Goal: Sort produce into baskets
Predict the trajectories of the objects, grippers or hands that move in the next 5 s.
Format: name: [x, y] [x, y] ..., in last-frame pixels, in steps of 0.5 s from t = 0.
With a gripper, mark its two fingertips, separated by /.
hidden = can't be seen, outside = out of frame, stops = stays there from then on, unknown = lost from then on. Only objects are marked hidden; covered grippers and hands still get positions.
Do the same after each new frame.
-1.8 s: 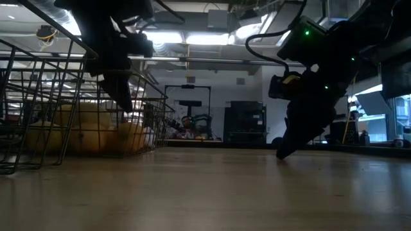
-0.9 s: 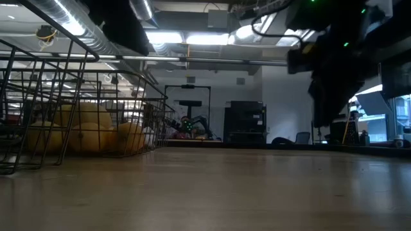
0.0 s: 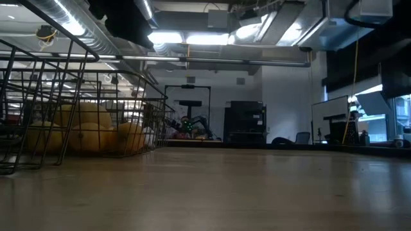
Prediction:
yellow lemon-like fruit: hidden hidden hidden hidden [390, 132] [321, 107] [252, 58] [226, 18] [222, 8] [218, 6] [190, 14]
robot's left gripper: [153, 47]/[151, 35] [153, 47]/[151, 35] [153, 47]/[151, 35] [153, 47]/[151, 35] [159, 40]/[158, 26] [166, 31]/[166, 14] [181, 43]/[184, 29] [208, 29]/[212, 12] [224, 18]/outside [226, 14]/[230, 2] [197, 21]/[200, 10]
robot's right gripper: outside outside outside outside outside [310, 110]/[306, 111] [234, 44]/[235, 46] [220, 1]/[220, 9] outside outside outside/[224, 16]

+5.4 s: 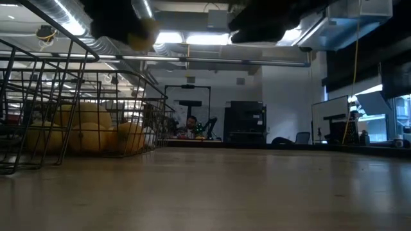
yellow lemon-like fruit: [143, 35] [122, 69] [122, 94] [125, 117] [138, 134] stops
robot's left gripper: [146, 45]/[150, 37] [116, 79]/[124, 77] [115, 103]/[125, 105] [112, 113]/[125, 119] [113, 105]/[126, 111] [133, 81]/[143, 79] [137, 78]/[146, 76] [137, 78]/[147, 75] [137, 78]/[147, 74] [140, 76]/[150, 72] [141, 76]/[151, 71]
robot's right gripper: [231, 29]/[233, 42] [230, 40]/[232, 50] [231, 40]/[232, 51] [231, 41]/[232, 51] [231, 41]/[232, 51] [302, 83]/[286, 96] outside outside outside outside outside

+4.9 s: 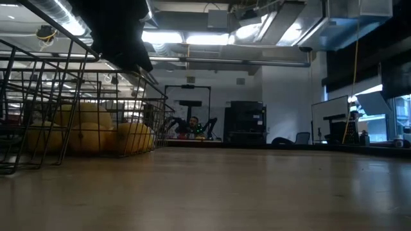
robot's left gripper: [140, 76]/[151, 71] [141, 75]/[151, 71] [141, 75]/[152, 70] [141, 75]/[152, 70] [141, 75]/[152, 71] [141, 75]/[152, 71] [142, 75]/[152, 71] [142, 75]/[152, 71] [142, 75]/[152, 71] [146, 73]/[156, 67] [155, 67]/[166, 60]
robot's right gripper: outside outside outside outside outside outside outside outside outside outside [308, 107]/[306, 100]

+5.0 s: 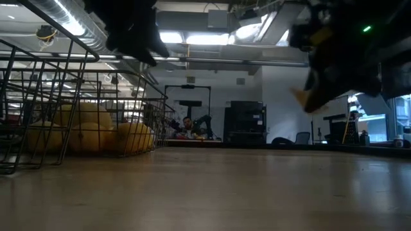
pale garlic bulb: [310, 101] [258, 103] [235, 72] [233, 56] [228, 53] [228, 51] [225, 46] [196, 28] [160, 29] [137, 81] [128, 107]
robot's left gripper: [155, 67]/[166, 60] [175, 53]/[186, 43] [210, 60]/[223, 45] [217, 51]/[228, 36] [223, 47]/[230, 31] [227, 38]/[230, 31] [229, 34]/[229, 33] [199, 8]/[199, 7] [160, 48]/[161, 48] [140, 81]/[141, 81] [134, 100]/[135, 101]
robot's right gripper: [308, 107]/[306, 100] [254, 104]/[254, 103] [230, 72]/[228, 74] [228, 53]/[225, 58] [222, 49]/[220, 53] [222, 47]/[219, 51] [222, 42]/[218, 51] [223, 44]/[219, 56] [223, 46]/[219, 58] [223, 50]/[218, 61] [223, 50]/[218, 61]

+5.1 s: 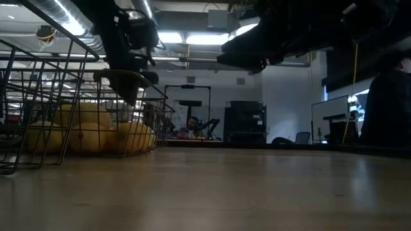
pale garlic bulb: [127, 110] [127, 120] hidden hidden hidden hidden hidden hidden hidden hidden hidden
robot's left gripper: [133, 104]/[134, 104] [130, 110]/[134, 111] [132, 106]/[139, 108] [144, 78]/[150, 77] [151, 57]/[156, 54] [152, 50]/[157, 47] [153, 50]/[158, 47] [154, 57]/[159, 54] [156, 66]/[160, 64] stops
robot's right gripper: [223, 51]/[218, 62] [223, 51]/[219, 62] [223, 51]/[218, 62] [222, 49]/[218, 60] [245, 48]/[236, 63] [385, 66]/[354, 94] outside outside outside outside outside

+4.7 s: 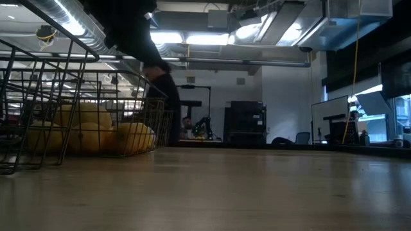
long red pepper: hidden hidden [407, 159] [350, 135] [308, 116] [308, 116] [306, 116] [272, 75] [249, 28] [251, 27] [256, 27]
robot's left gripper: [156, 65]/[161, 64] [158, 64]/[163, 62] [159, 63]/[164, 62] [165, 62]/[169, 59] [172, 66]/[176, 61] [180, 50]/[180, 49] [183, 54]/[183, 49] [191, 40]/[193, 26] [214, 27]/[218, 5] [243, 32]/[252, 5] [248, 37]/[258, 16]
robot's right gripper: outside outside outside [314, 125]/[311, 125] [283, 102]/[281, 103] [283, 102]/[281, 103] [281, 101]/[280, 102] [250, 52]/[249, 56] outside/[236, 3] stops

